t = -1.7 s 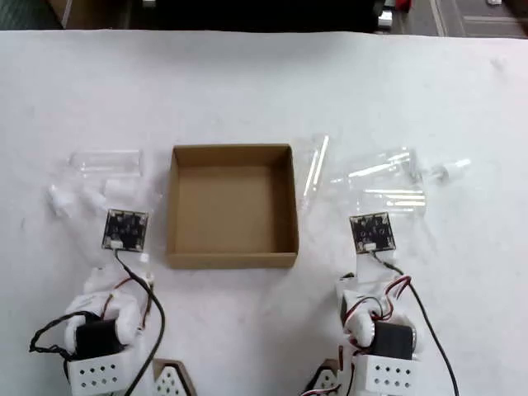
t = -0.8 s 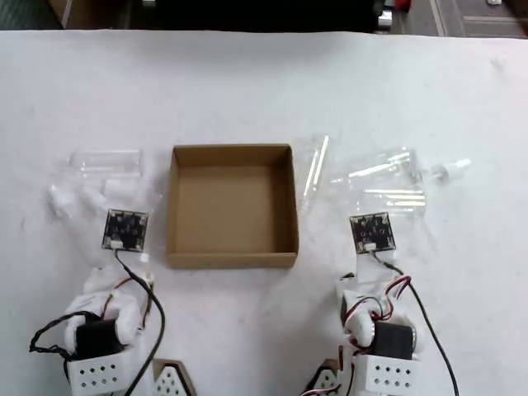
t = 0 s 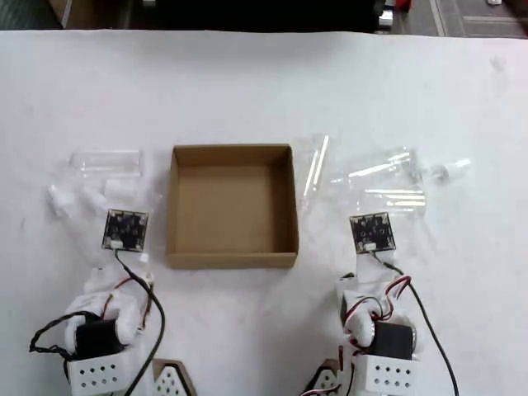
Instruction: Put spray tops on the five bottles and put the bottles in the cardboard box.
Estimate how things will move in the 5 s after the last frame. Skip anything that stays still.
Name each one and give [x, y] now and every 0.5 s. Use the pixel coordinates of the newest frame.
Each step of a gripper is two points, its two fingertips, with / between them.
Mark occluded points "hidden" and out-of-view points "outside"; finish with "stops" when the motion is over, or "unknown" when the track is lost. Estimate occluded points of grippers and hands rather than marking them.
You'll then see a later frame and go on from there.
left gripper: [119, 247]/[125, 247] [122, 246]/[129, 247] [126, 245]/[133, 246] [130, 244]/[136, 246] [130, 244]/[136, 246] [130, 244]/[136, 246] [130, 244]/[136, 246] [130, 244]/[136, 246] [130, 244]/[136, 246] [112, 241]/[119, 243] [77, 232]/[85, 234]
right gripper: [361, 250]/[367, 249] [361, 250]/[367, 249] [361, 250]/[367, 249] [361, 250]/[367, 249] [361, 250]/[367, 249] [322, 225]/[329, 222] [256, 230]/[262, 225] [277, 219]/[283, 216] [309, 203]/[315, 200] stops

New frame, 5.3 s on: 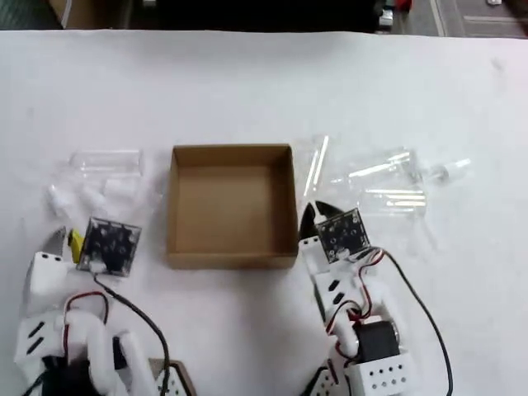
small clear plastic bottle: [106, 163] [106, 163] [106, 163] [106, 163] [106, 163] [107, 163] [112, 165] [116, 166] [105, 150] [89, 128] [86, 109]
left gripper: [65, 226]/[73, 229] [50, 191]/[64, 191] [35, 157]/[54, 154] [43, 163]/[58, 153] [51, 169]/[62, 152] [60, 174]/[68, 152] [71, 174]/[76, 153] [78, 176]/[82, 155] [64, 139]/[72, 120] [44, 93]/[57, 75] [39, 51]/[58, 39]

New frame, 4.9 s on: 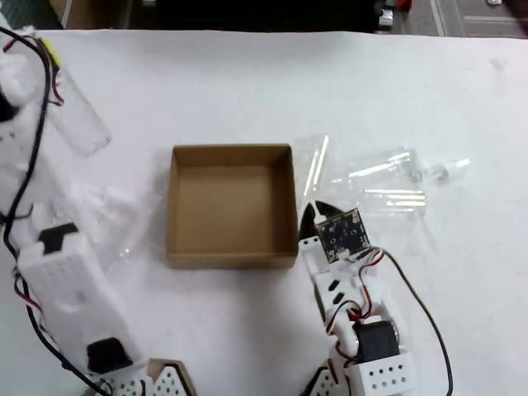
small clear plastic bottle: [77, 111] [122, 101] [155, 135] [187, 148] [188, 156] [190, 158] [192, 156] [191, 157] [190, 157] [190, 162] [196, 163]
left gripper: [29, 56]/[45, 40] [81, 31]/[109, 37] [131, 69]/[160, 78] [184, 106]/[207, 114] [178, 117]/[200, 124] [178, 121]/[198, 125] [184, 118]/[204, 122] [185, 120]/[203, 124] [183, 118]/[203, 121] [183, 121]/[207, 123] [179, 121]/[204, 122]

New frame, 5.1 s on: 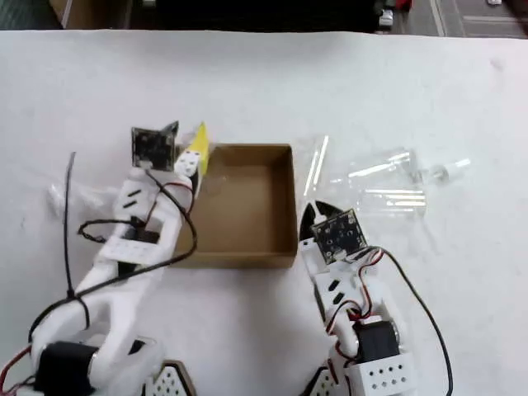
small clear plastic bottle: [197, 163] [210, 163] [210, 163] [211, 164] [211, 164] [211, 164] [211, 164] [205, 164] [194, 164] stops
left gripper: [178, 120]/[203, 121] [167, 96]/[194, 96] [174, 111]/[202, 109] [182, 126]/[211, 122] [193, 137]/[222, 133] [203, 143]/[231, 141] [203, 145]/[228, 144] [195, 143]/[216, 142] [181, 141]/[210, 139] [175, 140]/[224, 134] [90, 133]/[151, 125]

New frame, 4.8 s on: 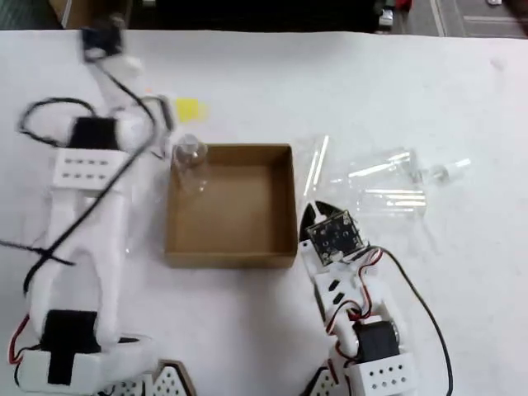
white spray top: [64, 210] [64, 210] [64, 210] [64, 210] [63, 210] [63, 210] hidden [25, 109] hidden [30, 158] [86, 130]
left gripper: [134, 114]/[203, 111] [26, 162]/[72, 147] [14, 214]/[40, 208] [38, 208]/[59, 196] [46, 205]/[62, 194] [41, 186]/[54, 178] [23, 138]/[37, 128] [18, 101]/[39, 97] [0, 124]/[2, 117] [7, 133]/[38, 130] [68, 104]/[98, 104]

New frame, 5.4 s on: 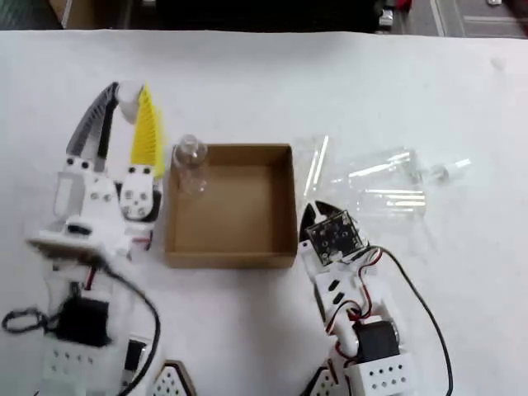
white spray top: [131, 108] [159, 95] [186, 82] [194, 92] [197, 106] [197, 121] [195, 134] [194, 143] stops
left gripper: [116, 82]/[145, 83] [149, 66]/[175, 71] [182, 51]/[205, 58] [192, 63]/[213, 69] [198, 75]/[222, 81] [186, 82]/[213, 88] [164, 86]/[191, 91] [100, 122]/[123, 123] [34, 174]/[50, 171] [58, 178]/[69, 177] [82, 182]/[88, 183]
right gripper: [309, 203]/[315, 200] [309, 203]/[315, 200] [309, 203]/[315, 200] [309, 203]/[315, 200] [309, 203]/[315, 200] [309, 203]/[315, 200] [309, 203]/[315, 200] [309, 203]/[315, 200] [306, 203]/[313, 201] [301, 205]/[308, 202] [296, 206]/[303, 204]

